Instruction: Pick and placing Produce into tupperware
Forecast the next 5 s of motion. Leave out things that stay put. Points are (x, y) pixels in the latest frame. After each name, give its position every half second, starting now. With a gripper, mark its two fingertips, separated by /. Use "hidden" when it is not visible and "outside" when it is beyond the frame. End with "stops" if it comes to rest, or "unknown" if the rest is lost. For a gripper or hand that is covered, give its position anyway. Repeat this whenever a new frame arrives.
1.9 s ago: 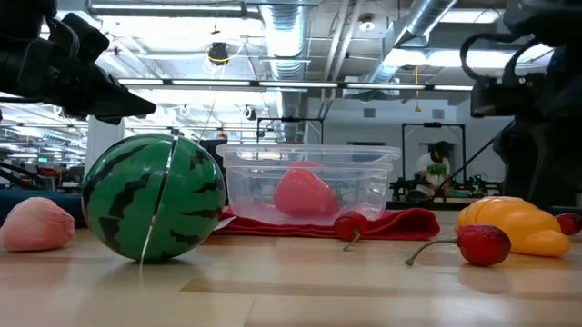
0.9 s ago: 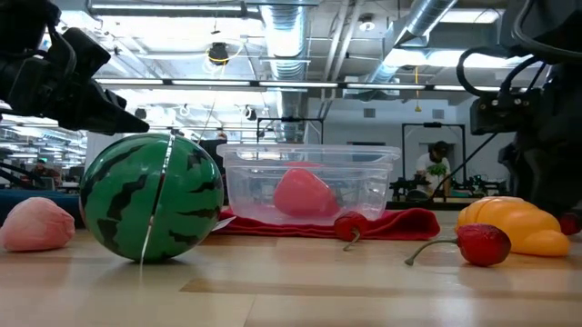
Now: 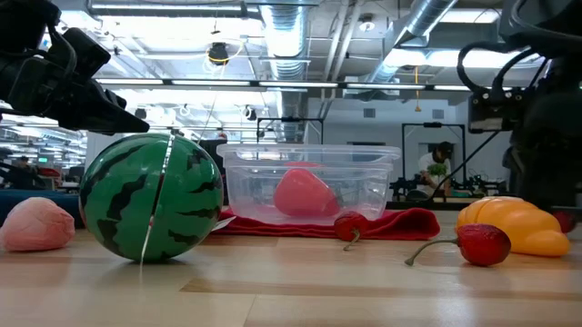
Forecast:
small red cherry: (562, 222) (551, 219) hidden (426, 124) (384, 81) (359, 84) (345, 140) (330, 196) (286, 209) (280, 210) (280, 210)
robot's right gripper: (519, 227)/(518, 227) (495, 217)/(495, 217) (453, 187)/(453, 187) (390, 114)/(390, 115) (352, 78)/(352, 78) (323, 52)/(323, 52) (307, 116)/(307, 118) (307, 145)/(308, 147) (306, 131)/(307, 134) (383, 84)/(383, 85) (500, 94)/(497, 102)

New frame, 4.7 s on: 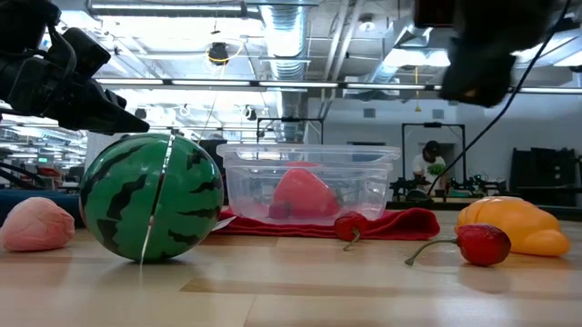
orange toy croissant: (512, 227) (512, 227) (507, 225) (503, 222) (505, 223) (505, 223) (507, 224) (507, 224) (507, 223) (474, 202) (453, 129)
robot's right gripper: (447, 94)/(446, 99) (517, 129)/(509, 146) (504, 159)/(494, 202) (505, 160)/(497, 195) (521, 176)/(515, 202) (502, 177)/(505, 201) (503, 234)/(509, 244) (489, 238)/(499, 244) (486, 239)/(495, 243) (468, 208)/(474, 219) (460, 128)/(460, 156)

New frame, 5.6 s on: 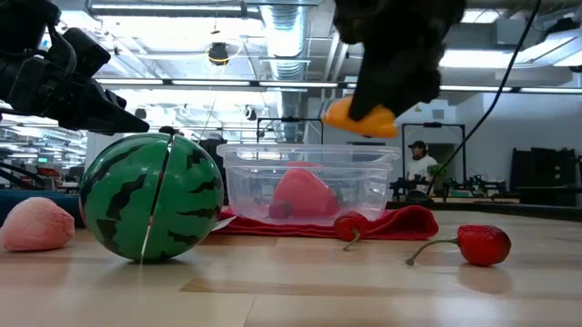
orange toy croissant: (360, 117) (343, 142) (346, 205) stops
robot's right gripper: (354, 121)/(365, 136) (327, 120)/(342, 137) (350, 120)/(365, 142) (452, 119)/(448, 142) (522, 164)/(531, 172) outside outside outside outside outside outside

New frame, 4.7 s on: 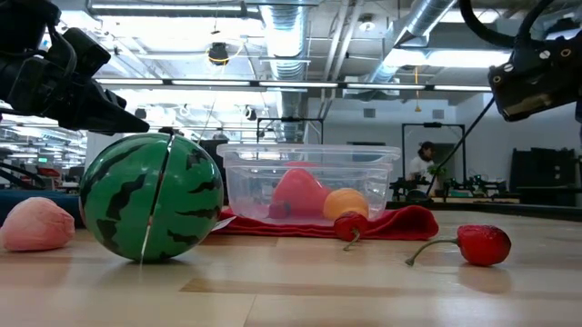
small red cherry: (280, 210) (280, 210) (280, 210) (280, 210) (272, 209) (264, 209) (260, 210) stops
dark blueberry: hidden (546, 219) (435, 161) (353, 126) (307, 175) (278, 212) stops
robot's right gripper: outside (556, 227)/(555, 227) (413, 133)/(415, 136) (354, 132)/(358, 134) (330, 123)/(339, 128) (356, 113)/(358, 122) (444, 75)/(417, 99) (447, 193)/(420, 190) (438, 207)/(418, 202) (468, 240)/(442, 231) (441, 229)/(420, 220)

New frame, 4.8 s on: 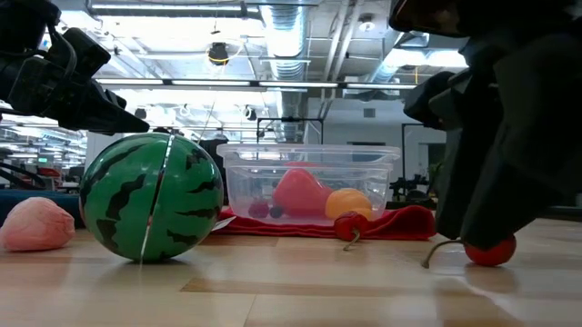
red cherry with long stem: (487, 246) (491, 246) (495, 247) (498, 247) (479, 246) (476, 246) (474, 245) (439, 215) (372, 124) (318, 91) (315, 140)
robot's right gripper: (467, 239)/(442, 229) (440, 230)/(420, 221) (444, 259)/(426, 247) (442, 257)/(441, 257) (421, 250)/(420, 249) (419, 249)/(417, 248) (418, 249)/(415, 247) (389, 213)/(387, 212) (324, 88)/(324, 88) (292, 100)/(292, 100) (282, 129)/(282, 129)

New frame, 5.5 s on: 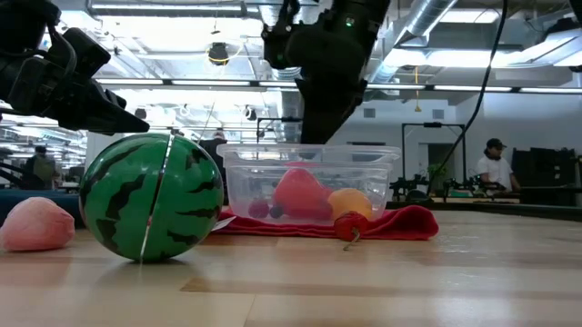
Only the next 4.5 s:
robot's right gripper: (307, 156)/(310, 157) (330, 120)/(330, 125) (297, 64)/(311, 78) (289, 134)/(315, 151) (266, 143)/(292, 162) (262, 167)/(287, 182) (297, 182)/(327, 198) (351, 204)/(382, 216) (338, 195)/(368, 209) (336, 188)/(369, 202)

